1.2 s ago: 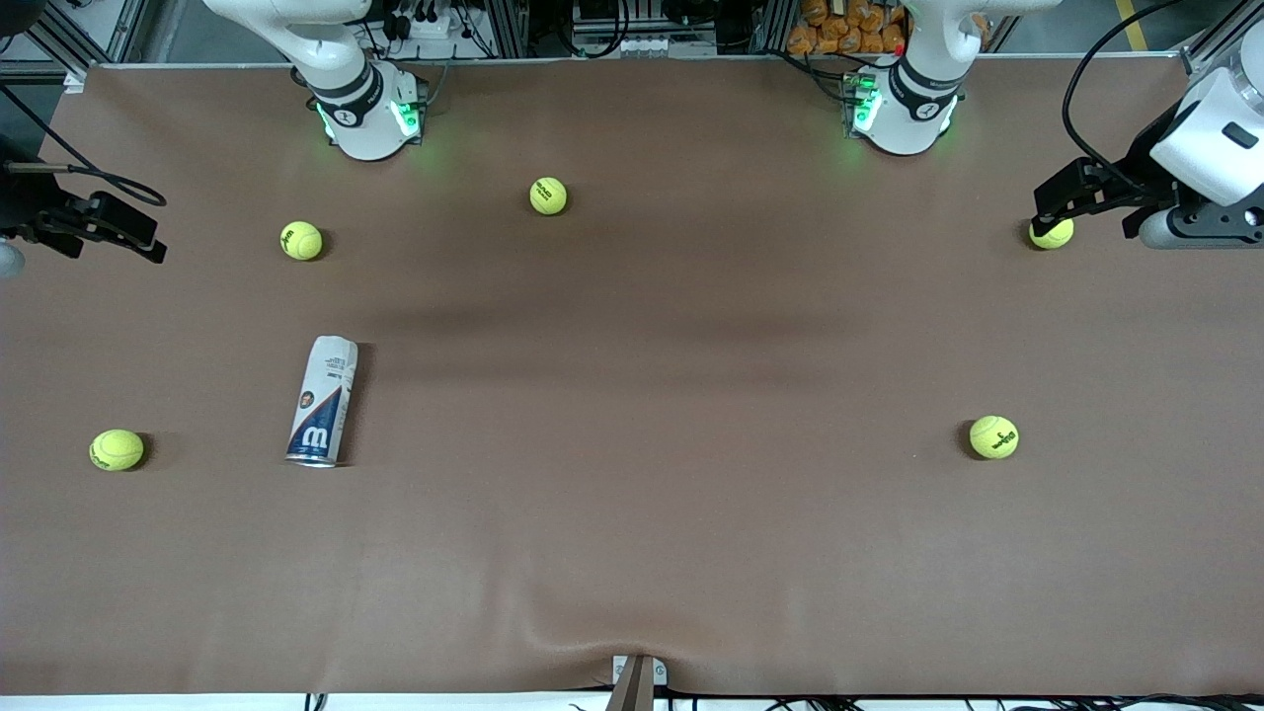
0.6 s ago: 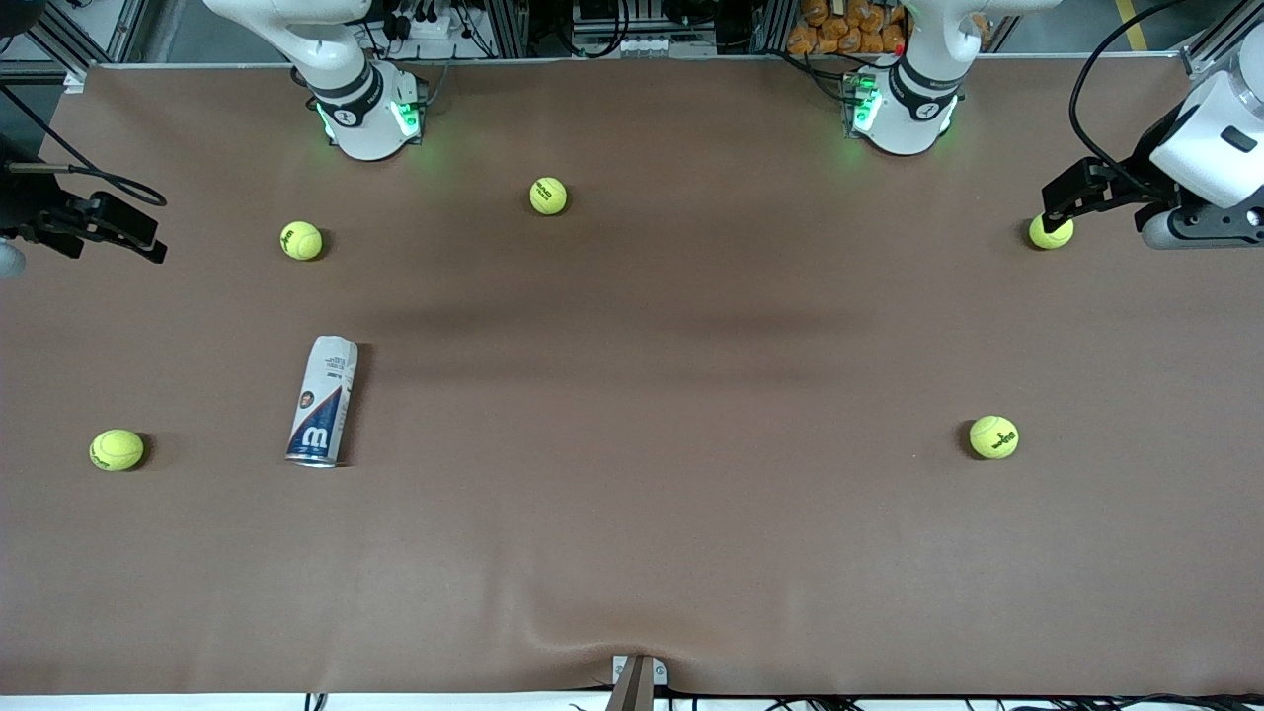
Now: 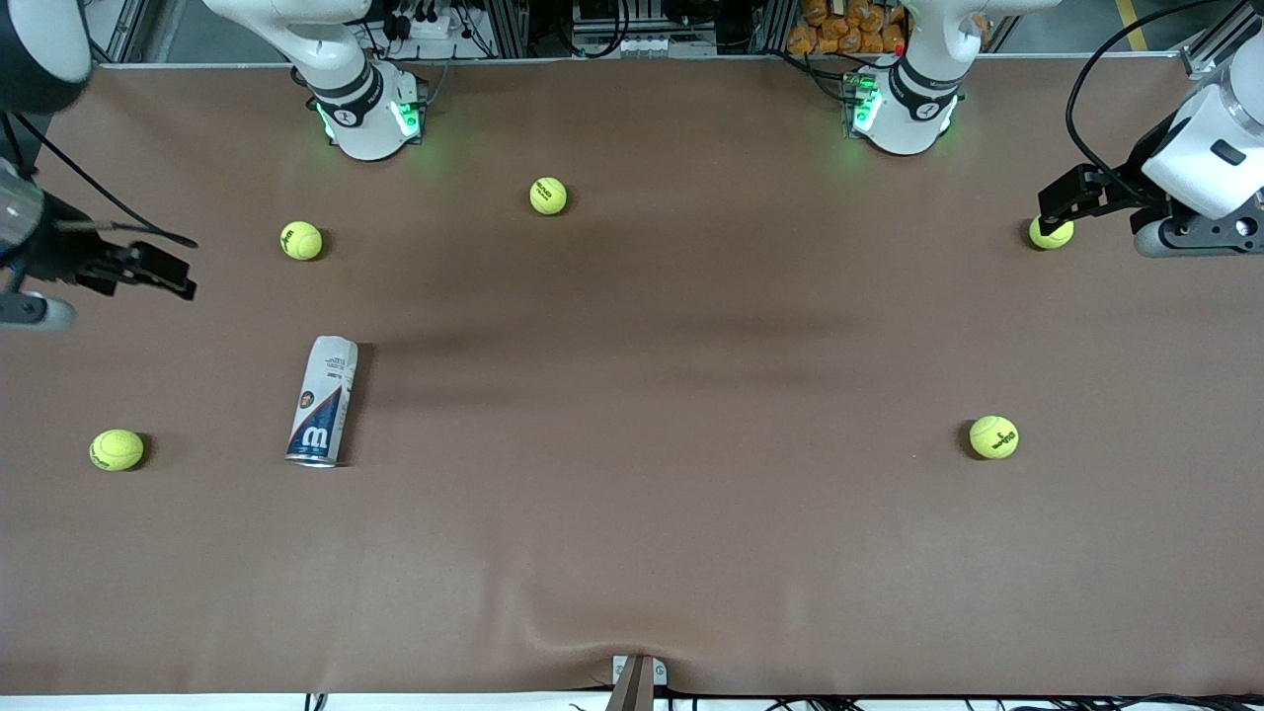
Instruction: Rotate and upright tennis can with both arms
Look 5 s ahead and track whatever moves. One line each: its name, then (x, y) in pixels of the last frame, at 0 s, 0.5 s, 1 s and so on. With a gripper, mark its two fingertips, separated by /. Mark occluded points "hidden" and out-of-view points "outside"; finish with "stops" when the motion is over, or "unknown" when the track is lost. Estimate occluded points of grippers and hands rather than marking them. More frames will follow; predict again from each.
white and blue tennis ball can: (322, 401) (322, 401) (322, 401) (322, 401) (324, 403) (325, 404) (326, 405) (300, 400) (328, 399) (492, 386) (579, 375)
robot's right gripper: (116, 288)/(189, 292) (173, 337)/(240, 339) (229, 379)/(288, 380) (276, 406)/(328, 406) (296, 410)/(346, 410) (301, 409)/(350, 409) (313, 412)/(346, 412) (290, 415)/(326, 410) (305, 417)/(342, 398) (472, 397)/(502, 366) (581, 404)/(592, 371)

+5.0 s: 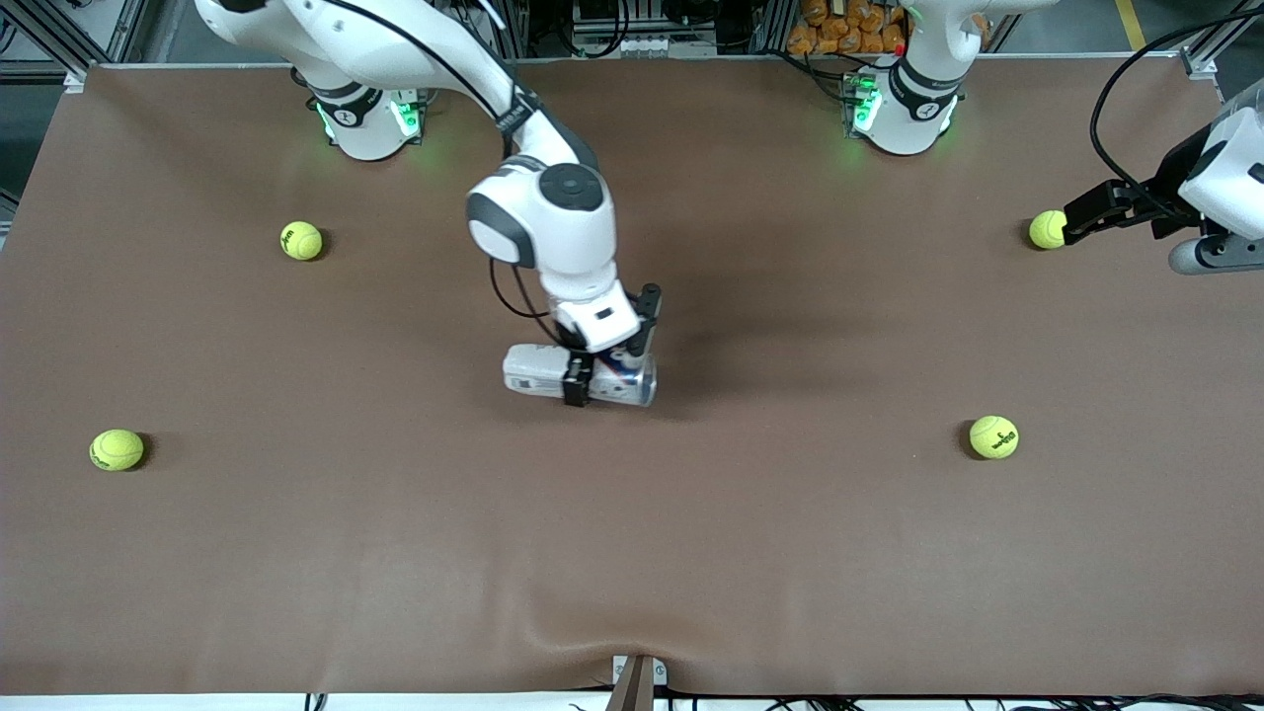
white and blue tennis ball can: (579, 375) (602, 378) (626, 382) (650, 385) (652, 382) (652, 379) (652, 370) (652, 355) (652, 356) (652, 366) (652, 372)
robot's left gripper: (1068, 238)/(1150, 231) (1061, 240)/(1141, 234) (1045, 249)/(1123, 244) (1025, 261)/(1101, 258) (1013, 269)/(1087, 266) (934, 290)/(1004, 284) (859, 338)/(918, 330) (768, 367)/(814, 352) (720, 374)/(755, 356) (722, 377)/(746, 364) (717, 367)/(732, 359)
robot's right gripper: (581, 404)/(592, 371) (635, 397)/(636, 366) (652, 408)/(652, 379) (659, 410)/(658, 373) (664, 410)/(665, 369) (677, 394)/(685, 354) (665, 385)/(682, 346) (604, 413)/(640, 376) (488, 463)/(548, 432) (331, 416)/(406, 398) (188, 342)/(267, 338)

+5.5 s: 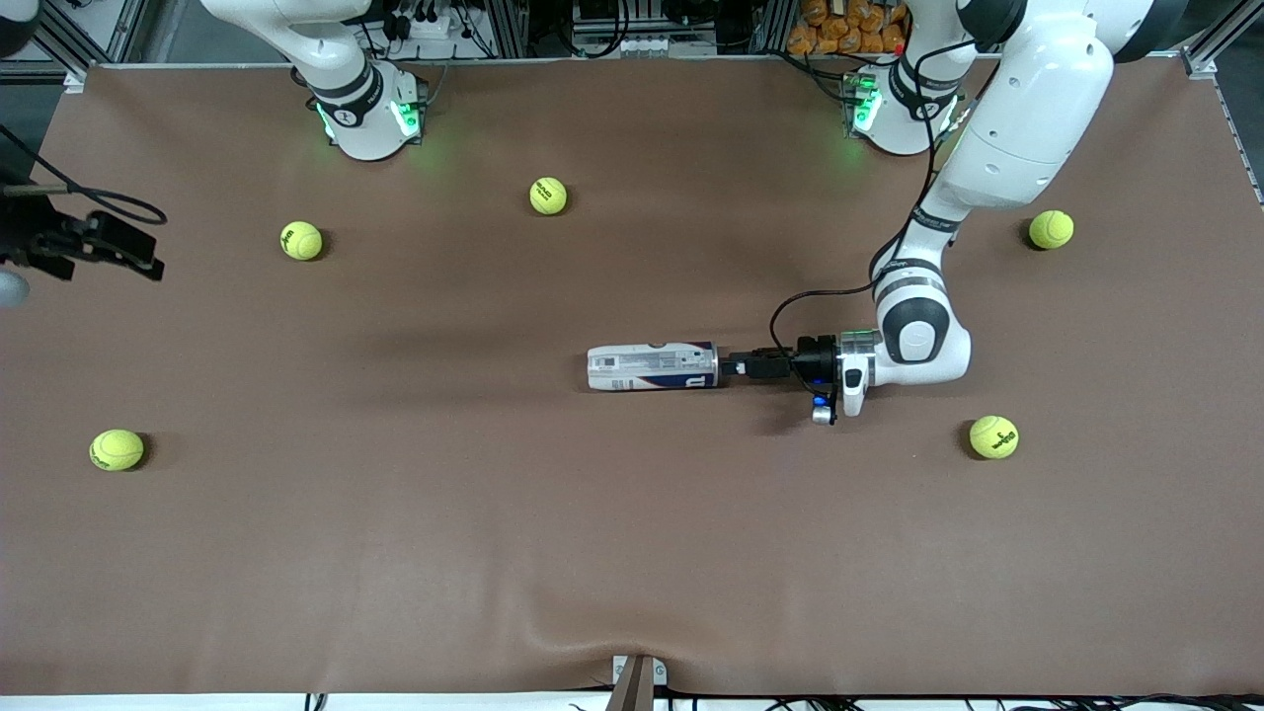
white and blue tennis ball can: (652, 367) (652, 367) (651, 369) (646, 380) (641, 392) (626, 404) (610, 398) (604, 380) (612, 364) (620, 348) (624, 336)
robot's left gripper: (722, 368)/(729, 359) (709, 369)/(714, 360) (700, 367)/(703, 362) (699, 372)/(699, 371) (697, 393)/(698, 392) (680, 413)/(681, 411) (645, 404)/(646, 402) (632, 391)/(633, 388) (617, 365)/(619, 363) (626, 337)/(628, 335) (623, 339)/(632, 331)
robot's right gripper: (76, 274)/(159, 274) (56, 259)/(136, 259) (42, 254)/(120, 259) (29, 250)/(110, 255) (32, 250)/(115, 256) (34, 251)/(117, 256) stops

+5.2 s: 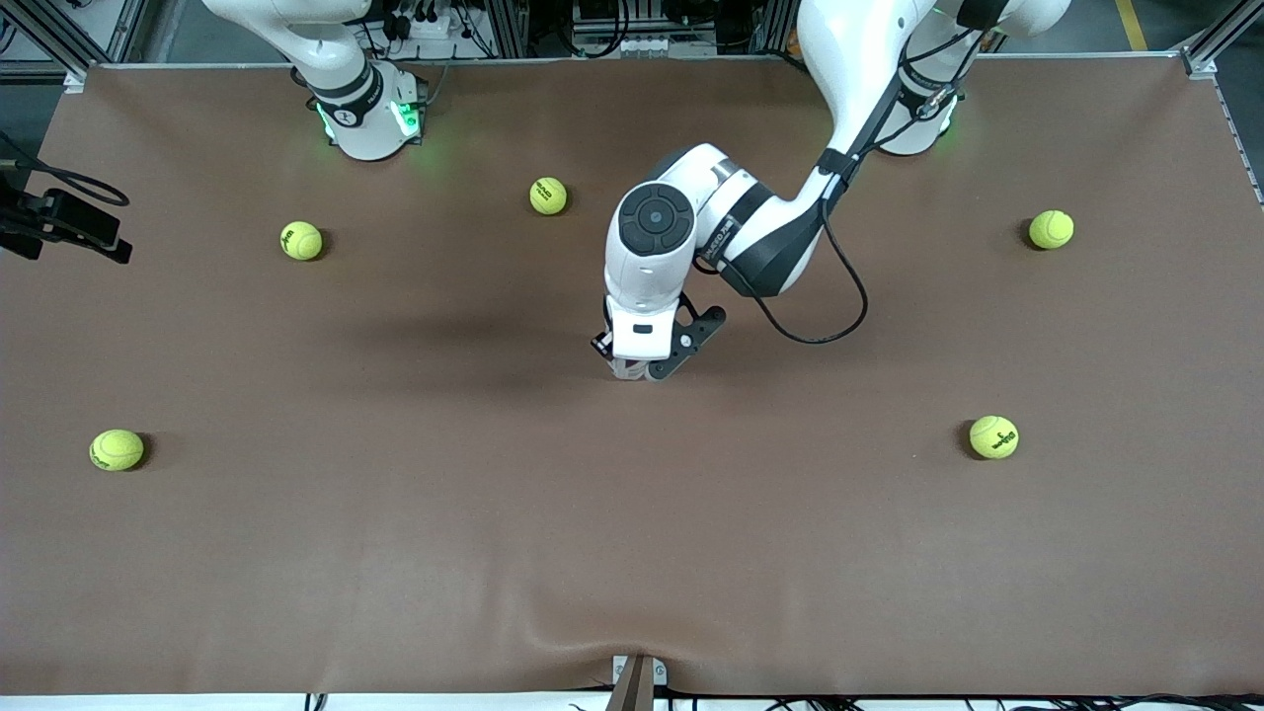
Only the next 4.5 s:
robot's left gripper: (619, 348)/(643, 327) (600, 353)/(646, 314) (698, 363)/(747, 318) (913, 352)/(973, 311) (1055, 310)/(1131, 286) (1068, 275)/(1147, 259) (1079, 272)/(1160, 259) stops

